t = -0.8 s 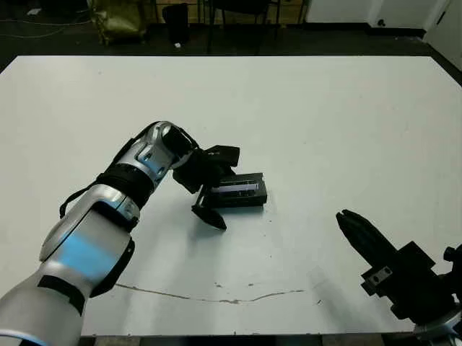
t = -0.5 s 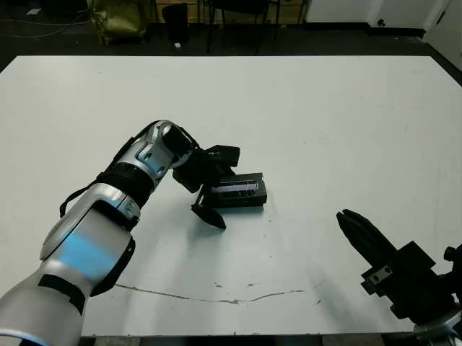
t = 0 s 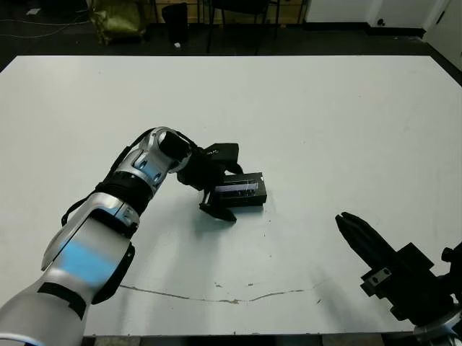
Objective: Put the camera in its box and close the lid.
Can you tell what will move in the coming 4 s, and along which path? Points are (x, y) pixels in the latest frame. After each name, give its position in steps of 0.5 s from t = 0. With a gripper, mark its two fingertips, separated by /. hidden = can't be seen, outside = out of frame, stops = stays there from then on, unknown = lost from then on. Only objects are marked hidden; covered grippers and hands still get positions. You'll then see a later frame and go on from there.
left gripper: (243, 174)/(236, 220) (245, 176)/(238, 225) (251, 171)/(248, 219) (256, 169)/(259, 214) (261, 172)/(263, 219) (263, 161)/(276, 205) (238, 146)/(265, 175) (200, 133)/(227, 144) (169, 137)/(176, 138)
right gripper: (336, 216)/(342, 213) (335, 218)/(341, 213) (336, 218)/(342, 214) (337, 218)/(343, 215) (336, 220)/(342, 215) (335, 222)/(341, 217) (329, 222)/(336, 219) (325, 212)/(330, 209) (320, 182)/(327, 178)

